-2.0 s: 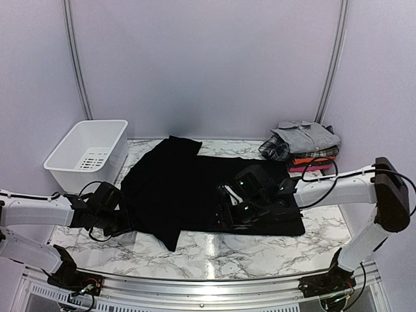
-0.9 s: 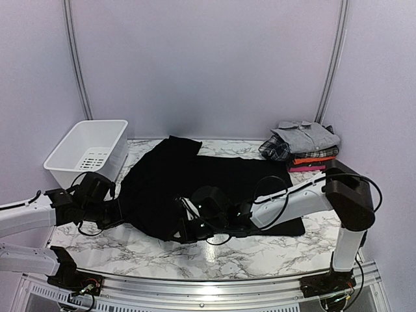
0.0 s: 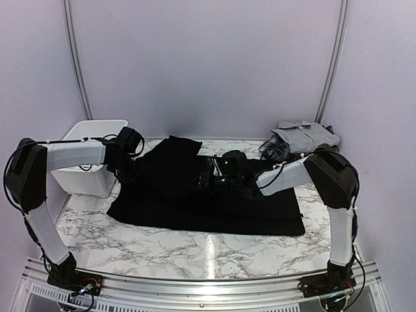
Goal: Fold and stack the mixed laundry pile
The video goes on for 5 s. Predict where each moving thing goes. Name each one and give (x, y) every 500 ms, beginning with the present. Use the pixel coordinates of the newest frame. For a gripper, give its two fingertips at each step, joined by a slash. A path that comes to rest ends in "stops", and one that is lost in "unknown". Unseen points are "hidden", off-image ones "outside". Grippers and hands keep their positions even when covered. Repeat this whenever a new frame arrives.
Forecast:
black T-shirt: (203, 191) (203, 191) (203, 191) (203, 191) (203, 191) (203, 191) (203, 191) (203, 191) (204, 194) (205, 203) (205, 203)
robot's left gripper: (137, 179)/(145, 176) (129, 181)/(145, 177) (143, 199)/(156, 196) (156, 182)/(156, 182) (155, 168)/(155, 168) (148, 166)/(151, 165) (139, 149)/(161, 144) (125, 200)/(143, 202) (129, 222)/(140, 226) (118, 238)/(131, 240) (127, 233)/(137, 235)
robot's right gripper: (189, 185)/(193, 189) (211, 175)/(220, 180) (216, 196)/(225, 200) (222, 198)/(232, 202) (238, 202)/(248, 205) (251, 220)/(262, 223) (254, 212)/(268, 215) (256, 221)/(269, 222) (258, 223)/(271, 225) (267, 235)/(281, 240) (260, 226)/(274, 230)

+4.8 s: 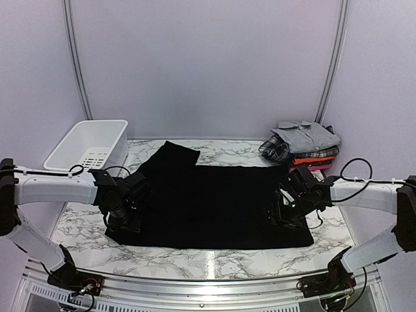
black T-shirt: (205, 203) (205, 204) (205, 215) stops
robot's left gripper: (128, 225)/(140, 227) (129, 237)/(134, 238) (122, 250)/(135, 250) (120, 157)/(147, 153) (132, 148)/(157, 146) (133, 147)/(156, 144) (127, 148)/(149, 145) (129, 155)/(150, 152) (132, 152)/(153, 150) (136, 155)/(156, 152) (140, 162)/(155, 162)
robot's right gripper: (261, 224)/(276, 228) (262, 229)/(275, 234) (268, 240)/(284, 245) (279, 165)/(299, 170) (283, 175)/(295, 178) (283, 176)/(292, 178) (279, 176)/(288, 177) (278, 175)/(288, 176) (279, 173)/(284, 173) (282, 176)/(288, 176) (283, 176)/(283, 176)

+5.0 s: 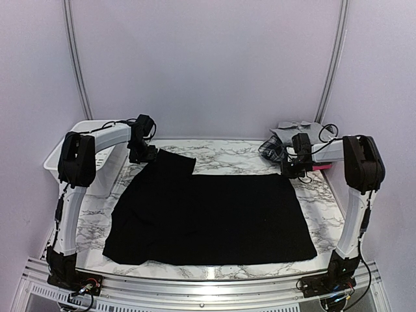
black T-shirt: (205, 215) (205, 215) (205, 215) (206, 215) (206, 214) (207, 217) (208, 224) (208, 228) stops
robot's left gripper: (140, 162)/(154, 163) (144, 161)/(155, 162) (150, 162)/(153, 162) (152, 159)/(152, 159) (146, 147)/(146, 147) (138, 160)/(138, 160) (131, 190)/(131, 190) (130, 185)/(130, 185) (125, 201)/(125, 201) (124, 203)/(124, 203) (122, 200)/(131, 201)
robot's right gripper: (283, 176)/(283, 176) (282, 176)/(282, 176) (282, 176)/(282, 176) (282, 171)/(282, 171) (286, 167)/(286, 167) (292, 174)/(292, 174) (297, 193)/(297, 193) (298, 194)/(298, 194) (299, 207)/(299, 207) (299, 203)/(299, 203) (298, 194)/(307, 197)

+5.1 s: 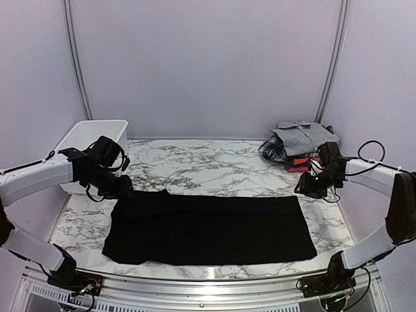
robot's left gripper: (124, 196)/(134, 196) (132, 186)/(143, 185) (125, 195)/(137, 194) (113, 201)/(127, 199) (111, 203)/(124, 200) (112, 203)/(124, 200) (119, 202)/(125, 200) (123, 199)/(123, 199) (121, 195)/(121, 195) (127, 206)/(127, 206) (125, 220)/(125, 220)
robot's right gripper: (294, 191)/(303, 194) (278, 204)/(285, 205) (256, 179)/(263, 180) (184, 176)/(191, 175) (163, 190)/(170, 189) (162, 190)/(165, 189) (162, 189)/(162, 189) (165, 193)/(165, 193) (169, 189)/(169, 189) (173, 209)/(173, 209) (178, 221)/(178, 221)

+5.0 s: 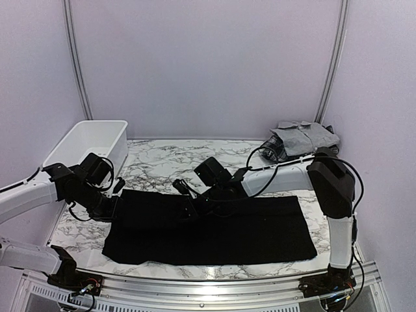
black T-shirt: (208, 229) (208, 229) (208, 229) (208, 229) (208, 229) (208, 229) (208, 228) (209, 224) (215, 218) (221, 210) (225, 199)
robot's left gripper: (125, 220)/(125, 220) (114, 224)/(126, 224) (153, 190)/(167, 193) (189, 196)/(201, 200) (201, 211)/(213, 216) (196, 219)/(207, 229) (155, 208)/(172, 212) (147, 209)/(163, 209) (157, 185)/(174, 187) (149, 204)/(161, 205) (159, 166)/(172, 168)
robot's right gripper: (178, 221)/(178, 221) (181, 232)/(187, 230) (252, 190)/(260, 191) (271, 201)/(280, 202) (275, 211)/(283, 213) (280, 213)/(289, 216) (261, 206)/(270, 207) (264, 216)/(273, 217) (271, 195)/(280, 197) (258, 223)/(265, 222) (247, 218)/(254, 216)

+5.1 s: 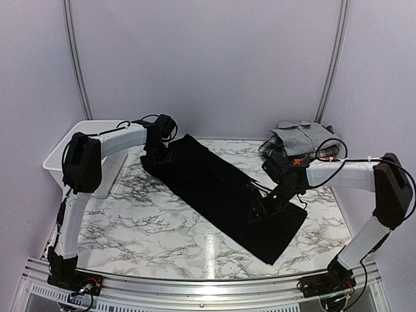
black T-shirt: (226, 198) (218, 212) (216, 219) (216, 221) (215, 215) (213, 215) (213, 215) (212, 215) stops
robot's left gripper: (157, 163)/(172, 165) (144, 163)/(161, 165) (158, 178)/(174, 181) (178, 175)/(190, 177) (171, 153)/(187, 156) (152, 165)/(171, 168) (153, 248)/(169, 249) (172, 272)/(187, 272) (179, 277)/(182, 276) (162, 270)/(173, 269) (161, 276)/(173, 275)
robot's right gripper: (249, 222)/(256, 220) (227, 256)/(233, 253) (195, 251)/(202, 248) (223, 228)/(230, 226) (214, 252)/(220, 250) (202, 250)/(209, 247) (255, 262)/(265, 261) (250, 268)/(258, 269) (250, 274)/(250, 274) (247, 275)/(255, 275) (254, 276)/(263, 277)

